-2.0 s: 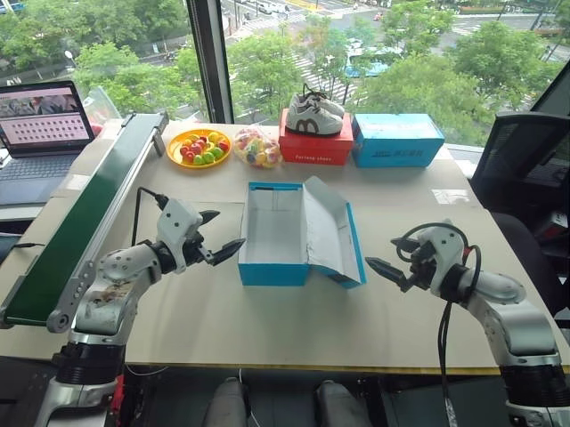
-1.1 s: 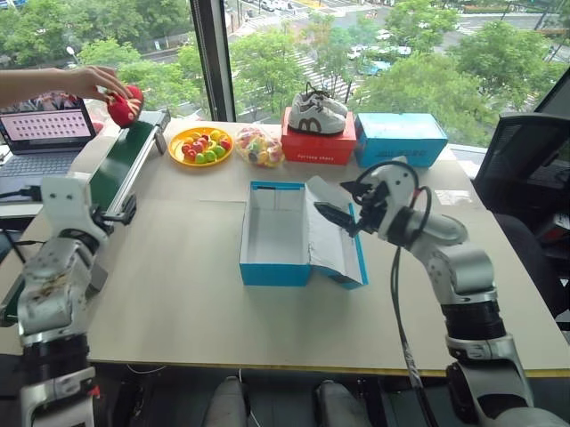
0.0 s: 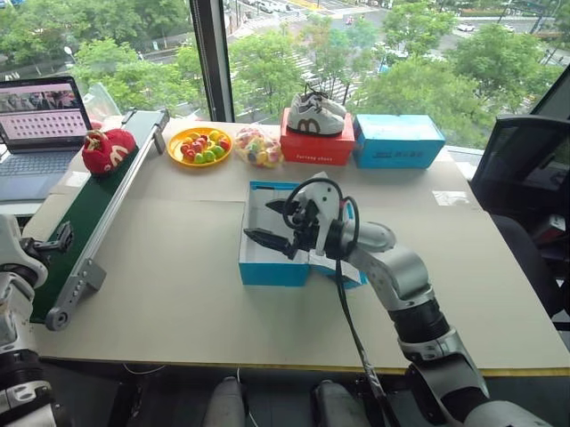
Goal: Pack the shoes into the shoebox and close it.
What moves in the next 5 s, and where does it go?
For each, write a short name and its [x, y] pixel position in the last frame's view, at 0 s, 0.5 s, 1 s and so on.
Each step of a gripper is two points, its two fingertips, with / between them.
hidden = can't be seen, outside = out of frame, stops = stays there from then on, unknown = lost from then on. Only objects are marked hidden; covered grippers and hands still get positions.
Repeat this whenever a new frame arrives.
red shoe: [108, 150] [87, 179] [64, 209] [83, 204] [159, 155] [239, 135] [272, 134] [278, 148] [282, 180] [285, 214] [286, 236]
left gripper: [7, 220]/[69, 222] [14, 224]/[70, 226] [30, 231]/[75, 234] [73, 210]/[108, 215] [163, 157]/[188, 161] [242, 148]/[261, 152] [276, 150]/[292, 155] [263, 165]/[281, 175] [217, 196]/[240, 217] [217, 203]/[241, 228] [219, 206]/[244, 231]
right gripper: [265, 205]/[243, 230] [270, 204]/[247, 229] [275, 204]/[253, 230] [278, 193]/[256, 214] [282, 166]/[260, 174] [299, 144]/[283, 147] [310, 126]/[297, 129] [312, 134]/[301, 135] [308, 160]/[299, 164] [305, 194]/[297, 198] [299, 210]/[291, 218]

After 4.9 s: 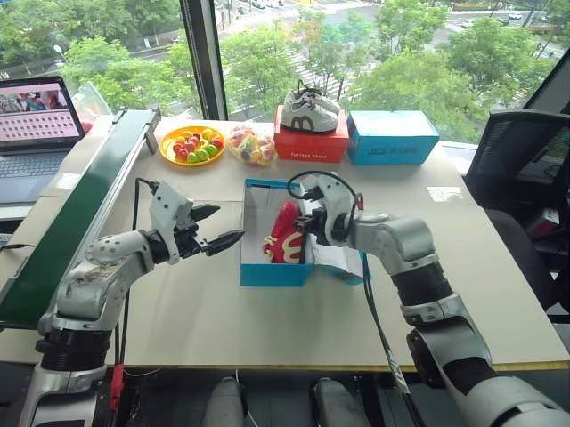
red shoe: hidden hidden hidden hidden [125, 119] [113, 132] [101, 155] [82, 183] [67, 210] [93, 206] [220, 152]
left gripper: [221, 207]/[245, 231] [213, 203]/[239, 228] [149, 197]/[187, 210] [68, 210]/[122, 213] [46, 216]/[107, 217] [33, 222]/[98, 223] [7, 222]/[67, 224] [13, 231]/[65, 232] [25, 237]/[69, 238] [73, 220]/[103, 223] [211, 168]/[229, 174]
right gripper: [300, 217]/[294, 222] [293, 183]/[281, 202] [280, 195]/[264, 219] [267, 201]/[249, 231] [263, 204]/[244, 233] [255, 207]/[236, 237] [250, 215]/[233, 246] [254, 217]/[236, 249] [253, 220]/[236, 253] [255, 211]/[238, 238] [260, 172]/[242, 175]

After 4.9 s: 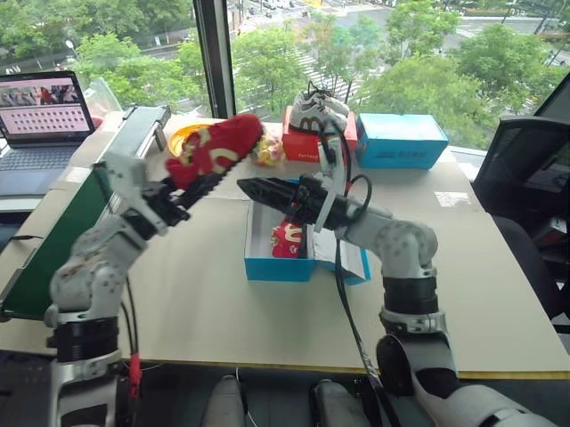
red shoe: [285, 233] [285, 233] [285, 233] [285, 233] [285, 233] [285, 233] [288, 229] [292, 224] stops
red shoe: [214, 152] [247, 152] [261, 163] [262, 190] [264, 210] [263, 223] [265, 226] [268, 225] stops
blue shoebox with hinged lid: [299, 230] [299, 230] [299, 230] [299, 230] [299, 230] [299, 230] [302, 227] [306, 225] [307, 224] [311, 222] [306, 204]
left gripper: [204, 168]/[223, 173] [239, 170]/[256, 175] [240, 180]/[259, 188] [207, 202]/[233, 217] [195, 213]/[224, 231] [196, 215]/[227, 232] [198, 216]/[231, 232] [204, 213]/[235, 232] [216, 214]/[237, 241] [216, 216]/[229, 249] [208, 213]/[224, 246]
right gripper: [256, 178]/[237, 181] [279, 148]/[263, 151] [287, 149]/[275, 152] [285, 178]/[275, 182] [285, 201]/[276, 205] [281, 215]/[274, 220] [275, 210]/[270, 223] [281, 185]/[267, 201] [313, 222]/[297, 229] [338, 261]/[330, 264] [363, 208]/[356, 213]

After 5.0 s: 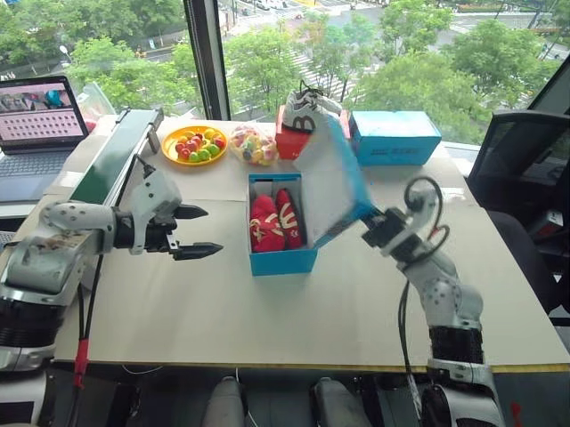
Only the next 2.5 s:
blue shoebox with hinged lid: [306, 204] [281, 220] [283, 223] stops
left gripper: [208, 213]/[224, 246] [192, 214]/[212, 247] [197, 229]/[220, 260] [208, 235]/[233, 263] [204, 237]/[232, 257] [191, 243]/[224, 255]
right gripper: [363, 208]/[356, 213] [287, 177]/[278, 181] [273, 202]/[266, 206] [297, 201]/[285, 214] [359, 213]/[337, 229] [390, 240]/[362, 251]

